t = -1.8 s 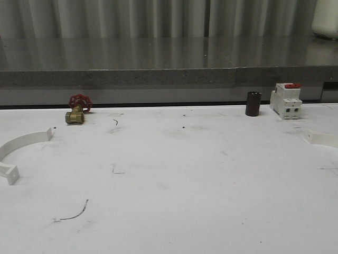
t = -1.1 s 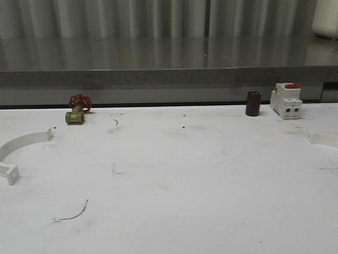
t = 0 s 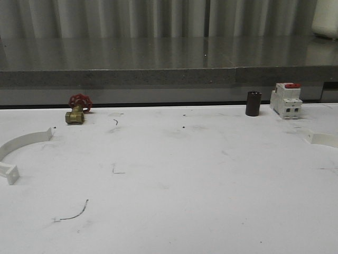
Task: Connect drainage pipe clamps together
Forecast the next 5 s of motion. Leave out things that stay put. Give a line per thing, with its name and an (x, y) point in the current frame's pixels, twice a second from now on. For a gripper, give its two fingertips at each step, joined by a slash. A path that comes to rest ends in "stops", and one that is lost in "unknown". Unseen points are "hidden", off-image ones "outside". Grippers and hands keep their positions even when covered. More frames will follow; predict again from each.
white half-ring pipe clamp: (19, 154) (19, 154) (19, 154) (19, 154) (19, 154) (21, 154) (80, 125) (139, 120) (181, 147) (183, 152) (182, 153)
robot's left gripper: outside outside outside outside outside/(11, 158) outside/(7, 153) (37, 125)/(45, 126) (137, 118)/(145, 118) (161, 148)/(169, 148) (158, 149)/(171, 149) (150, 107)/(165, 110)

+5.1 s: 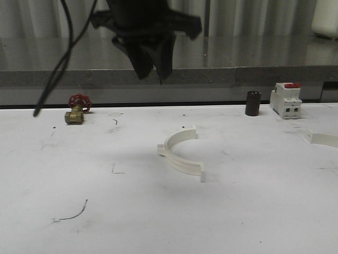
white half-ring pipe clamp: (336, 150) (336, 150) (336, 150) (336, 150) (336, 150) (336, 150) (336, 150) (336, 150) (316, 138) (285, 120) (257, 110)
robot's left gripper: (147, 72)/(161, 75) (25, 13)/(37, 14) outside stops
robot's right gripper: outside outside outside outside outside outside outside outside outside (304, 108)/(320, 108) (266, 115)/(280, 115)

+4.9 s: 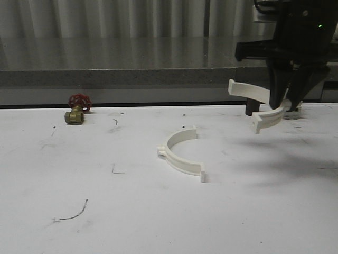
white half-ring pipe clamp: (261, 106) (245, 122) (229, 139) (219, 150) (218, 153) stops
robot's right gripper: (277, 106)/(293, 107) (240, 134)/(254, 135) (232, 149)/(246, 150) (231, 149)/(244, 149) (229, 148)/(245, 149) (226, 147)/(241, 148) (230, 72)/(245, 72) (331, 45)/outside outside outside outside

